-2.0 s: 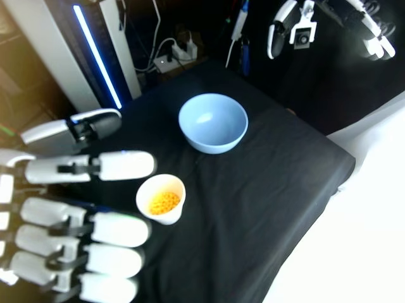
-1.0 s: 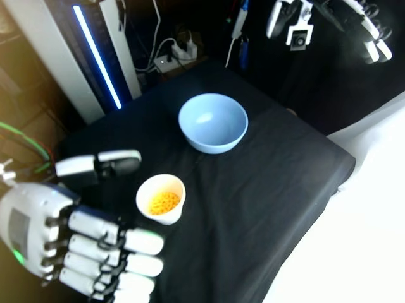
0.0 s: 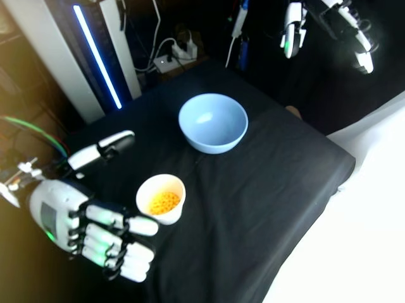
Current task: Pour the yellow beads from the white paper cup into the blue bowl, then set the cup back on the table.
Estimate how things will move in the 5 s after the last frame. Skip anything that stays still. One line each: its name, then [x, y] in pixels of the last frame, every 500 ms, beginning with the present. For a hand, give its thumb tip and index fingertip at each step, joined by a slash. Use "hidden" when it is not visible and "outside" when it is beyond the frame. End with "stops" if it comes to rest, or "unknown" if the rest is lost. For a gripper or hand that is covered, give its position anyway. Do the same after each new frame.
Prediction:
white paper cup: [162, 200] [162, 200] [162, 200] [162, 200] [162, 200] [162, 200] [161, 199] [158, 194] [158, 188] [160, 184] [163, 175]
yellow beads: [165, 203] [165, 203] [165, 203] [165, 203] [165, 203] [164, 203] [164, 202] [161, 198] [160, 191] [161, 188] hidden
left robot hand: [133, 136]/[156, 229] [134, 147]/[150, 244] [138, 155]/[159, 253] [142, 159]/[170, 251] [153, 158]/[187, 244] [156, 164]/[187, 236] [159, 170]/[187, 228] [156, 176]/[182, 215] [155, 172]/[182, 207] [154, 168]/[185, 206] [156, 162]/[191, 198]
right robot hand: [289, 57]/[363, 71] [286, 62]/[350, 74] [283, 62]/[347, 74] [276, 69]/[339, 81] [276, 69]/[338, 81] [274, 71]/[333, 85] [271, 73]/[328, 88] [267, 77]/[320, 95] [266, 76]/[318, 96] stops

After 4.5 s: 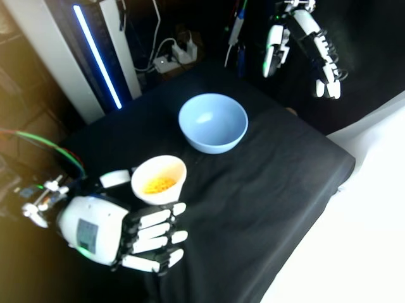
white paper cup: [160, 184] [163, 175] [165, 165] [174, 154] [178, 150] [195, 136] [202, 137] [207, 130] [209, 126] [210, 121] [211, 119]
yellow beads: [161, 188] hidden hidden hidden [184, 157] hidden hidden hidden hidden hidden hidden
left robot hand: [154, 168]/[185, 206] [156, 162]/[191, 198] [159, 157]/[197, 191] [168, 149]/[208, 180] [171, 146]/[214, 172] [185, 136]/[231, 155] [189, 138]/[228, 151] [192, 140]/[233, 138] [193, 139]/[235, 129] [193, 138]/[235, 122] [192, 138]/[237, 118]
right robot hand: [266, 76]/[319, 96] [265, 78]/[318, 98] [264, 79]/[317, 101] [262, 80]/[316, 102] [263, 80]/[316, 103] [263, 81]/[315, 104] [261, 81]/[314, 105] [261, 82]/[313, 106] [260, 83]/[311, 108] [258, 83]/[309, 110] [257, 84]/[308, 111]

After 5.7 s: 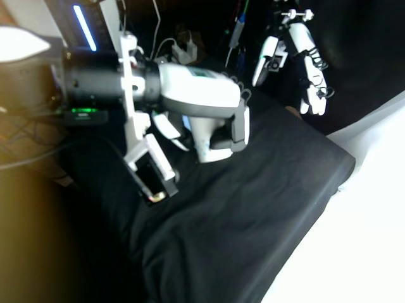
white paper cup: [208, 129] [212, 131] [218, 131] [226, 128] [230, 127] [231, 124] [231, 124] [230, 127] [229, 130] [227, 134] [223, 142]
left robot hand: [190, 149]/[235, 124] [193, 153]/[237, 124] [199, 154]/[242, 122] [207, 151]/[250, 119] [211, 151]/[254, 117] [213, 149]/[255, 115] [212, 148]/[257, 117] [210, 151]/[259, 124] [208, 155]/[258, 128] [209, 159]/[250, 124] [207, 164]/[246, 129]
right robot hand: [254, 85]/[303, 113] [252, 87]/[300, 114] [249, 88]/[298, 115] [250, 88]/[298, 114] [250, 87]/[298, 114] [250, 86]/[297, 114] [250, 87]/[297, 114] [250, 88]/[298, 116] [249, 89]/[297, 117] [248, 90]/[293, 120] [247, 91]/[290, 122]

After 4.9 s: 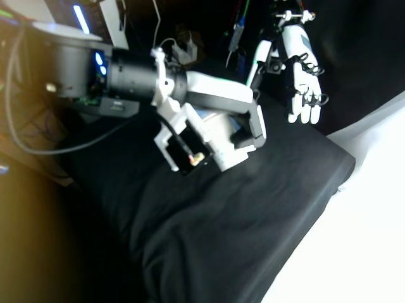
white paper cup: [223, 142] [225, 143] [230, 141] [231, 139] [226, 145] [221, 148] [217, 152] [219, 153] [230, 143] [230, 139] [233, 135]
left robot hand: [206, 163]/[246, 129] [209, 165]/[247, 129] [213, 163]/[252, 128] [215, 163]/[253, 126] [212, 167]/[247, 133] [208, 169]/[242, 135] [204, 172]/[238, 139] [205, 175]/[240, 139] [213, 168]/[253, 129] [214, 166]/[255, 126] [218, 162]/[258, 123]

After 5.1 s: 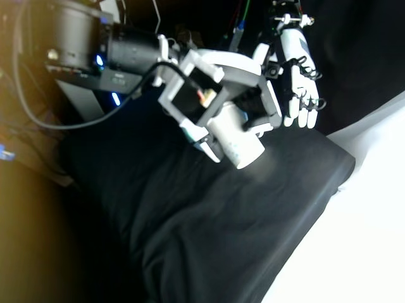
white paper cup: [234, 134] [234, 134] [231, 136] [231, 137] [232, 138] [231, 139] [231, 140] [232, 143] [232, 143] [230, 144] [221, 151]
left robot hand: [219, 161]/[258, 122] [220, 160]/[258, 122] [217, 162]/[255, 124] [217, 163]/[254, 125] [218, 163]/[255, 126] [217, 164]/[255, 127] [217, 165]/[254, 128] [218, 168]/[255, 131] [218, 169]/[255, 131] [215, 170]/[255, 132] [202, 177]/[250, 141]

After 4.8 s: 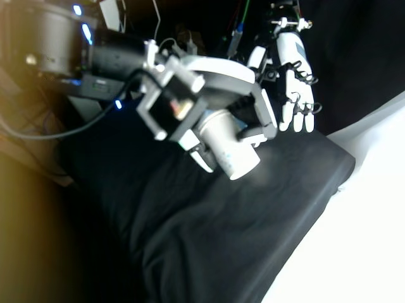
white paper cup: [228, 144] [210, 162] [185, 191] [172, 210] [163, 210] [151, 219] [147, 223] [147, 224] [152, 225] stops
left robot hand: [212, 171]/[254, 133] [187, 187]/[244, 152] [161, 207]/[222, 200] [155, 209]/[204, 240] [149, 202]/[193, 242] [141, 207]/[177, 250] [140, 210]/[170, 253] [140, 211]/[169, 256] [142, 209]/[173, 268] [146, 197]/[181, 271] [128, 197]/[160, 280]
right robot hand: [240, 97]/[283, 130] [237, 98]/[279, 133] [234, 100]/[275, 134] [233, 101]/[275, 136] [232, 103]/[272, 137] [232, 104]/[272, 139] [230, 105]/[269, 141] [229, 105]/[269, 142] [228, 106]/[269, 142] [228, 105]/[268, 142] [235, 107]/[276, 143]

